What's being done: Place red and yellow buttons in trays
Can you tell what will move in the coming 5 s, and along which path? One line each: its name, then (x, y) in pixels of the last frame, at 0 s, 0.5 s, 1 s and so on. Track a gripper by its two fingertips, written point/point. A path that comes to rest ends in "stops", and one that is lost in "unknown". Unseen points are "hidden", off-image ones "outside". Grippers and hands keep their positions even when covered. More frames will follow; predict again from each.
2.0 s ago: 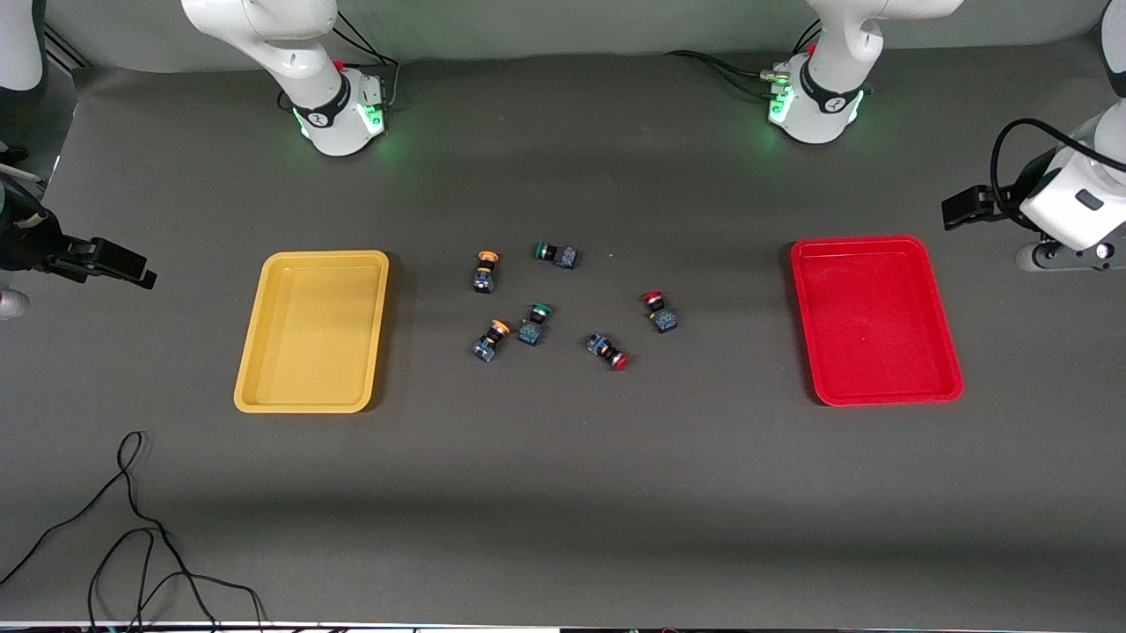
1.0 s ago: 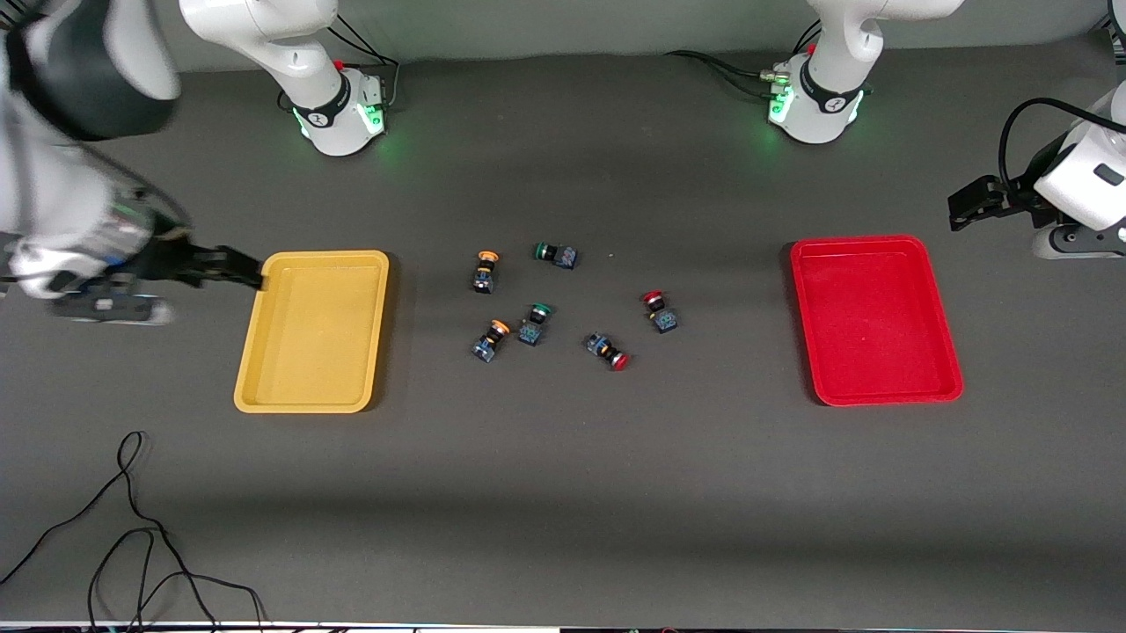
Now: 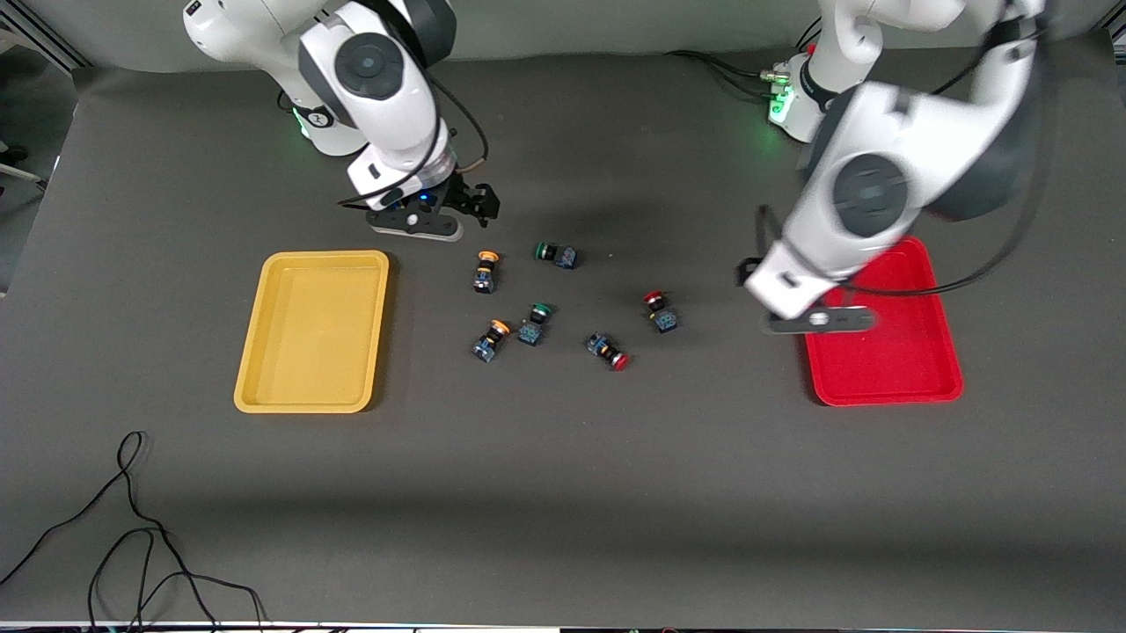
yellow-capped button: (484, 271) (484, 271) (485, 271) (487, 271) (483, 266) (418, 264) (285, 294) (246, 319) (280, 334) (294, 343) (297, 345)
red-capped button: (660, 311) (660, 311) (660, 311) hidden hidden (737, 306) (831, 305) (855, 297) (846, 299) stops
robot's left gripper: (757, 284)/(818, 281) (678, 307)/(729, 300) (657, 318)/(701, 308) (645, 319)/(685, 309) (659, 314)/(679, 308) (734, 315)/(757, 312) (837, 311)/(859, 309) (837, 298)/(867, 295) (787, 308)/(837, 301) (647, 337)/(693, 318) (591, 368)/(625, 339)
robot's right gripper: (430, 217)/(482, 224) (452, 252)/(499, 258) (460, 277)/(502, 284) (465, 286)/(493, 291) (472, 288)/(487, 291) (422, 274)/(440, 277) (239, 320)/(258, 321) (241, 341)/(258, 343) (272, 345)/(287, 345) (247, 355)/(278, 355) (195, 358)/(246, 357)

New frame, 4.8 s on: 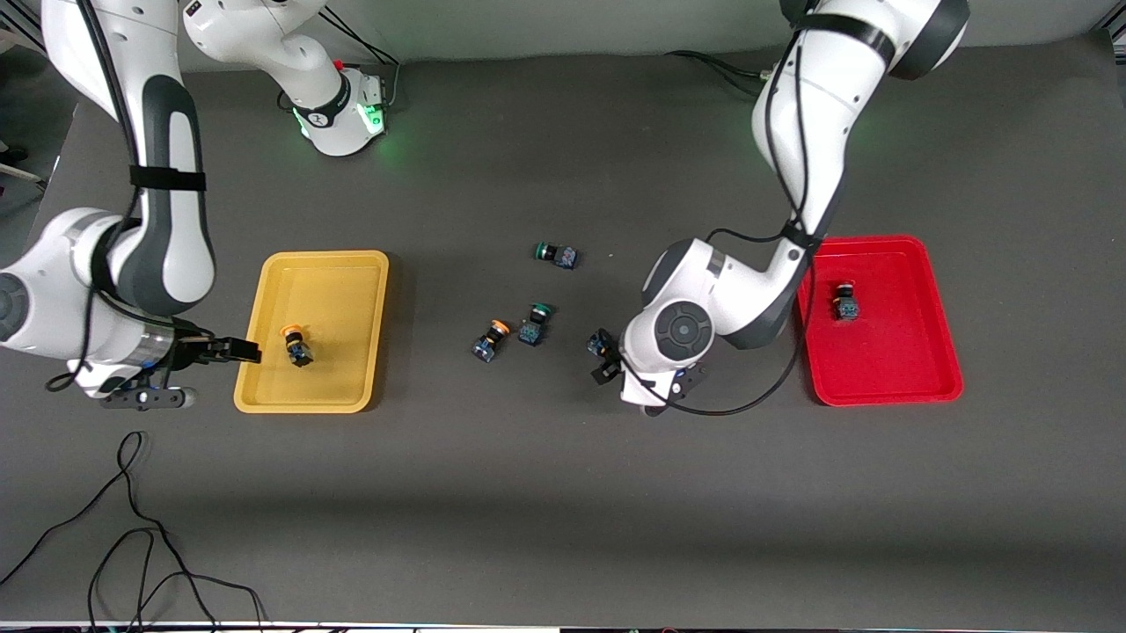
red-capped button: (607, 352) hidden hidden hidden hidden hidden hidden hidden hidden (899, 331) (899, 331)
robot's left gripper: (606, 368)/(643, 340) (587, 356)/(609, 338) (599, 349)/(612, 339) (731, 345)/(748, 339) (865, 334)/(885, 331) (892, 327)/(912, 324) (886, 323)/(935, 315) (876, 317)/(934, 305) (895, 291)/(965, 278) (938, 285)/(1010, 279) (933, 266)/(1005, 262)
robot's right gripper: (210, 358)/(258, 358) (215, 346)/(272, 347) (348, 314)/(405, 322) (456, 319)/(509, 326) (458, 344)/(502, 354) (462, 359)/(497, 374) (484, 361)/(495, 366) (479, 352)/(504, 363) (487, 346)/(504, 354) (474, 341)/(497, 352) (483, 335)/(505, 348)

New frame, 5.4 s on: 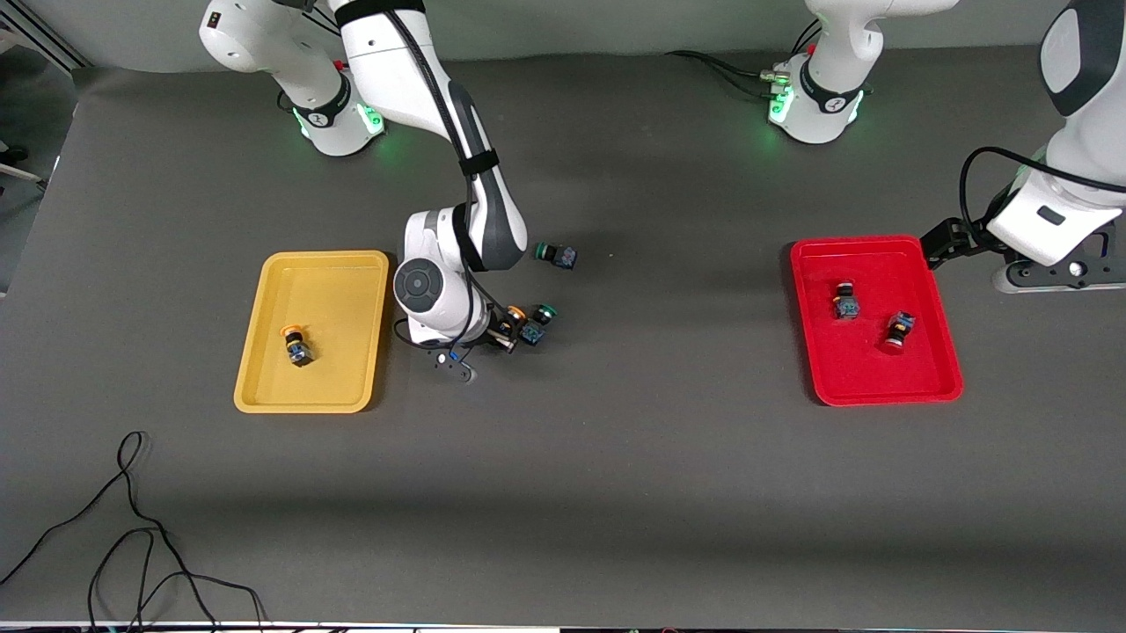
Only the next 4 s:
yellow-capped button: (505, 324) (459, 318) (352, 313) (348, 323) (345, 331) stops
robot's left gripper: (932, 264)/(1004, 259) (930, 261)/(1001, 256) (926, 260)/(998, 256) (923, 260)/(995, 256) (922, 257)/(993, 253) (920, 257)/(991, 253) (919, 249)/(991, 246) stops
robot's right gripper: (491, 336)/(505, 345) (471, 321)/(485, 329) (338, 333)/(356, 333) (302, 347)/(318, 345) (324, 344)/(349, 342) (281, 359)/(329, 358) (237, 328)/(297, 332) (174, 312)/(241, 321) (115, 295)/(176, 302)

